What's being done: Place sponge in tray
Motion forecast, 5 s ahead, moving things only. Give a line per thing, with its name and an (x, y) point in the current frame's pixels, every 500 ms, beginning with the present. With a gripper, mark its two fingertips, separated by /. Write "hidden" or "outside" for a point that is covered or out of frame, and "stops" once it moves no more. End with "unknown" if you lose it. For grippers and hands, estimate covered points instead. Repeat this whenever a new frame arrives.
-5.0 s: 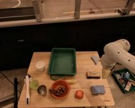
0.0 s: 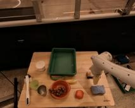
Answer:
robot's right gripper: (95, 84)/(90, 70) (94, 84)/(89, 71) (93, 84)/(89, 71) (96, 85)/(91, 72) (99, 90)/(93, 76) (101, 93)/(95, 79) (102, 93)/(96, 79) (104, 97)/(97, 82) (103, 101)/(96, 86) (103, 102)/(96, 86) (100, 100)/(95, 89)

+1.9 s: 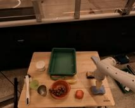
blue sponge: (98, 90) (98, 90) (98, 90) (98, 91) (98, 91) (98, 92) (98, 92) (97, 90) (95, 88) (94, 85) (93, 83)
robot's right gripper: (98, 89)/(92, 75) (101, 93)/(95, 79) (102, 93)/(96, 79) (103, 96)/(96, 81) (104, 101)/(96, 85) (103, 102)/(96, 86) (100, 100)/(95, 89) (100, 97)/(97, 91) (99, 93)/(98, 91) (99, 88)/(98, 87) (97, 85)/(97, 84)

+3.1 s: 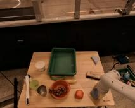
blue sponge: (98, 92) (96, 90) (95, 87) (94, 85) (92, 82) (91, 80) (90, 78) (89, 75) (87, 73) (86, 70) (85, 68)
robot's right gripper: (100, 100)/(95, 89) (100, 96)/(98, 91) (99, 92)/(99, 91) (99, 88)/(98, 87) (97, 84)/(97, 83) (95, 80)/(95, 79) (92, 77)/(91, 77) (90, 75)/(90, 74) (88, 72)/(88, 71) (85, 69)/(85, 68) (82, 67)/(82, 66)

